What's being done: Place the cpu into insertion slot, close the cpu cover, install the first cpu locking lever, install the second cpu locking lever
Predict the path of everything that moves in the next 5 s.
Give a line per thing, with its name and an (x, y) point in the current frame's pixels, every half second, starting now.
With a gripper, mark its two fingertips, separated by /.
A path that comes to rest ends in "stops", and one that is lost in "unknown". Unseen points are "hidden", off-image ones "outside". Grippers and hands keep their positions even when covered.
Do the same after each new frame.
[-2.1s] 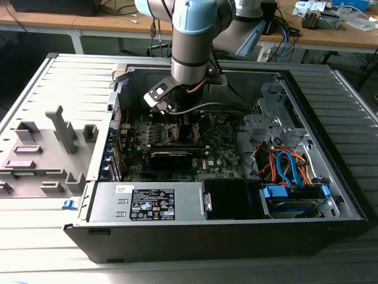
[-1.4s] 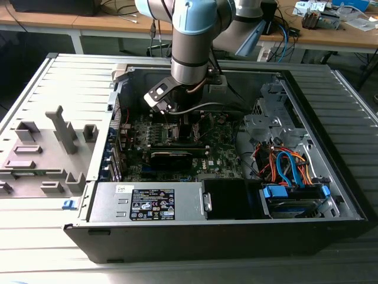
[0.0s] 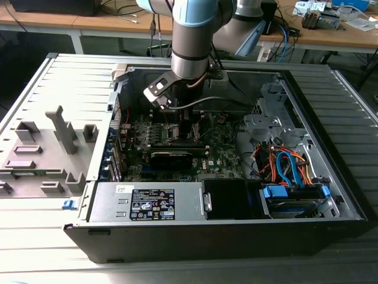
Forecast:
gripper: (183, 138)/(182, 124) (183, 136)/(182, 123) (182, 136)/(181, 129) (181, 134)/(181, 134) (182, 126)/(182, 126) (182, 126)/(182, 125) (183, 121)/(183, 120) (183, 118)/(183, 118) (183, 116)/(183, 116) (183, 113)/(183, 112) (183, 112)/(183, 112)

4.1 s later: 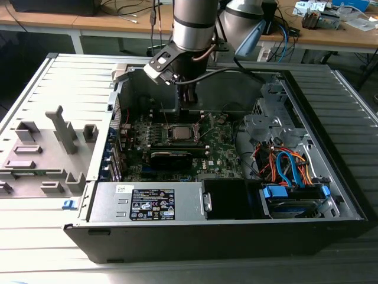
gripper: (183, 115)/(183, 115) (183, 112)/(183, 112) (183, 112)/(183, 112) (185, 115)/(185, 114) (194, 116)/(194, 115) (204, 116)/(203, 115) (212, 116)/(212, 116) (219, 116)/(219, 116) (220, 118)/(220, 118) stops

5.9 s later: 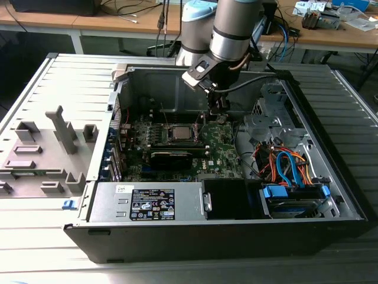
metal CPU socket cover: (198, 122) (196, 122) (192, 123) (187, 125) (183, 130) stops
thin metal locking lever: (201, 130) (199, 130) (196, 130) (193, 130) (191, 131) (190, 131) (190, 131) (190, 131) (189, 132) (186, 133) (183, 137)
gripper: (211, 120)/(211, 119) (208, 119)/(208, 119) (204, 119)/(204, 119) (200, 119)/(200, 119) (196, 120)/(196, 119) (191, 120)/(191, 120) (185, 122)/(185, 121) (182, 125)/(182, 125) (180, 127)/(180, 127) (177, 133)/(177, 132) (179, 130)/(179, 129)

